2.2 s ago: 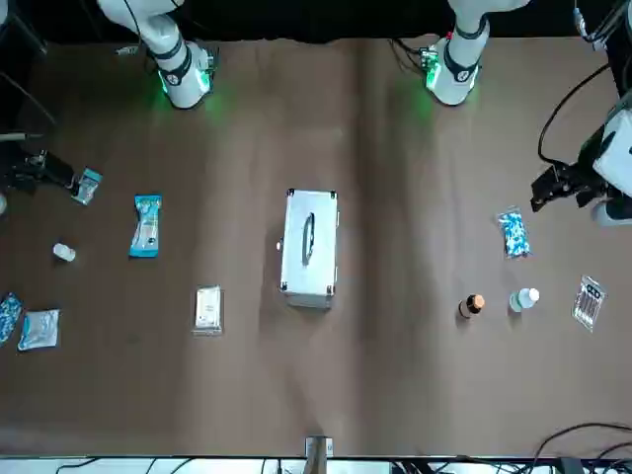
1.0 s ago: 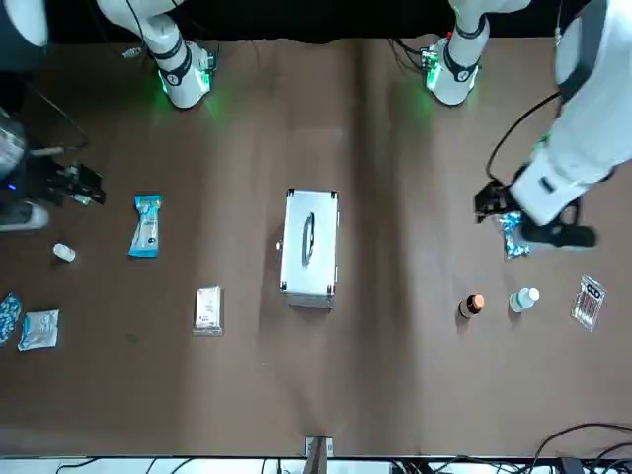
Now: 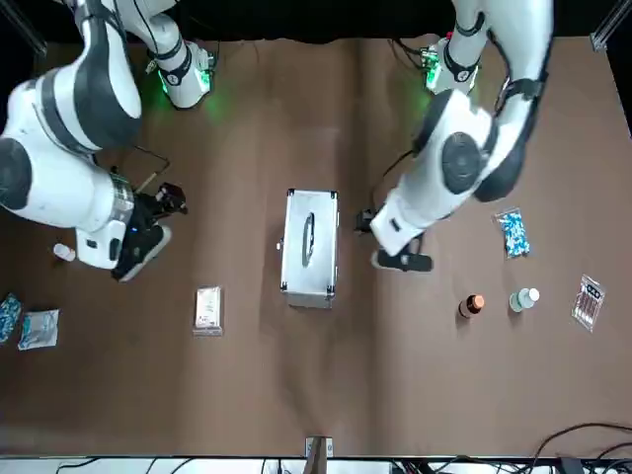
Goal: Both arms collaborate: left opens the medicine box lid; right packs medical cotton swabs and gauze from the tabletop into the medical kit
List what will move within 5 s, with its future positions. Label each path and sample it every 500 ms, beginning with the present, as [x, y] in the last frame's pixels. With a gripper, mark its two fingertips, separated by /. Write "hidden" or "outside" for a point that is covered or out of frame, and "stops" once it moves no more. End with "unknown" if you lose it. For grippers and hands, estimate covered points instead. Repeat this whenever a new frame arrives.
silver medicine box with hinged lid: [310, 248] [310, 248] [310, 248] [310, 248] [310, 248] [310, 247] [311, 246] [314, 243] [315, 242] [318, 242] [323, 243]
left gripper: [186, 207]/[178, 213] [223, 209]/[211, 238] [239, 217]/[236, 253] [254, 226]/[260, 265] [272, 216]/[275, 255] [281, 216]/[282, 252] [286, 218]/[285, 250] [288, 224]/[285, 243] stops
right gripper: [357, 226]/[363, 232] [305, 233]/[316, 238] [301, 234]/[314, 237] [299, 234]/[313, 237] [301, 234]/[311, 236] [303, 233]/[310, 235] [306, 231]/[312, 233] [317, 227]/[323, 229] [334, 227]/[339, 229] [349, 232]/[354, 236] [378, 242]/[384, 248]

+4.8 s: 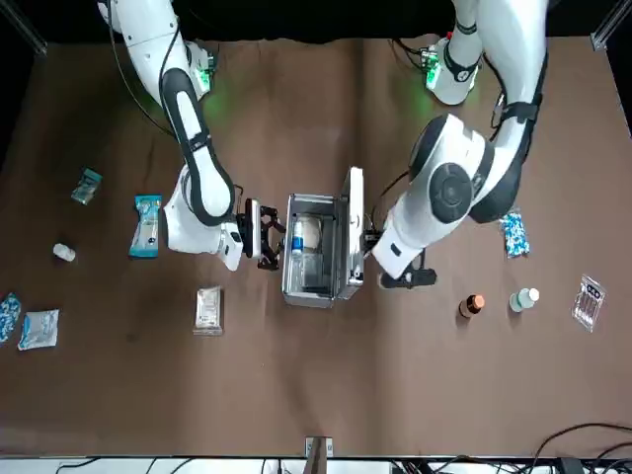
left gripper: [286, 229]/[284, 244] [286, 229]/[284, 244] [255, 235]/[252, 257] [221, 241]/[218, 271] [189, 245]/[183, 282] [169, 234]/[152, 272] [153, 231]/[126, 259] [147, 231]/[125, 239] [149, 231]/[131, 237] [147, 227]/[134, 233] [146, 230]/[137, 234]
right gripper: [364, 240]/[370, 246] [400, 246]/[406, 252] [439, 229]/[444, 235] [478, 210]/[484, 216] [513, 195]/[518, 200] [519, 199]/[524, 204] [521, 201]/[526, 206] stops

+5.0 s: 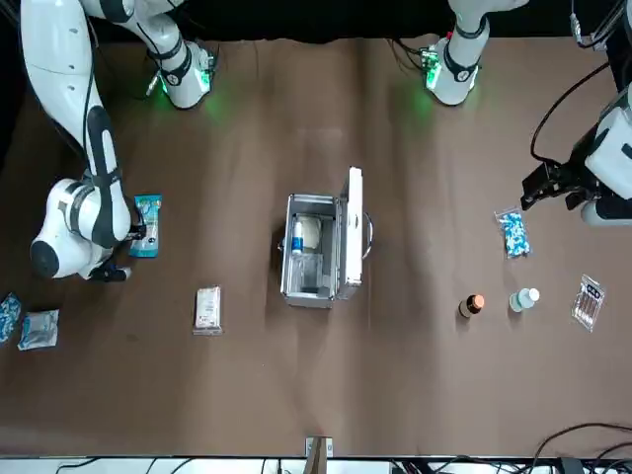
blue cotton swab packet: [146, 226] [146, 226] [146, 226] [146, 226] [146, 226] [150, 228] [177, 233] [209, 237] [258, 238] [305, 240] [310, 258]
left gripper: [146, 230]/[137, 234] [145, 232]/[139, 235] [145, 233]/[141, 236] [145, 234]/[142, 236] [145, 235]/[143, 236] [149, 236]/[147, 238] [174, 239]/[172, 242] [205, 241]/[203, 244] [256, 237]/[254, 240] [304, 233]/[301, 236] [297, 243]/[285, 248]
right gripper: [522, 204]/[527, 209] [518, 204]/[523, 209] [512, 203]/[517, 208] [507, 202]/[512, 206] [508, 203]/[513, 208] [509, 207]/[513, 212] [508, 217]/[513, 221] [508, 224]/[513, 229] stops

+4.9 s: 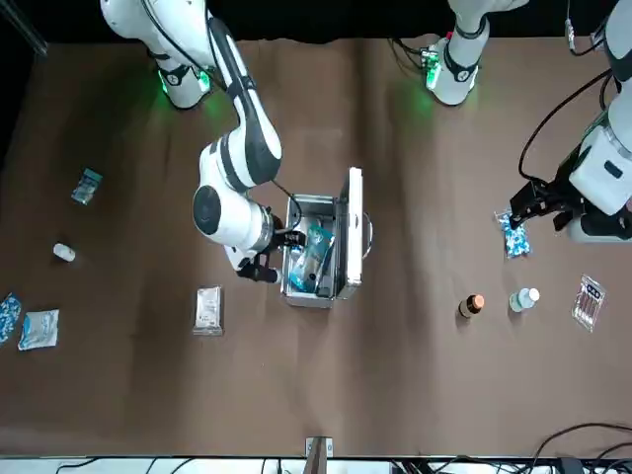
white gauze packet: [207, 310] [207, 310] [207, 310] [207, 310] [207, 310] [209, 310] [209, 311] [243, 294] [280, 252] [297, 241] [312, 236]
left gripper: [306, 238]/[294, 243] [239, 274]/[226, 277] [206, 292]/[195, 296] [216, 298]/[203, 302] [220, 297]/[209, 302] [219, 299]/[213, 302] [219, 300]/[216, 303] [255, 285]/[252, 288] [291, 243]/[288, 246] [292, 242]/[286, 245] [288, 247]/[278, 251]

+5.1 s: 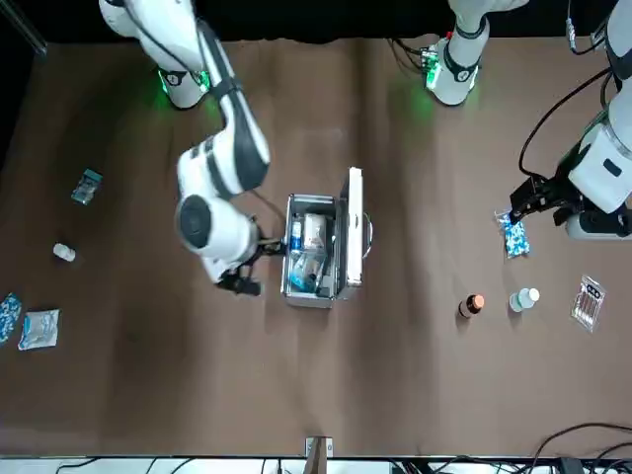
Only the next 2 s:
left gripper: [287, 248]/[276, 252] [191, 249]/[180, 252] [118, 214]/[107, 216] [103, 199]/[94, 203] [97, 186]/[87, 192]

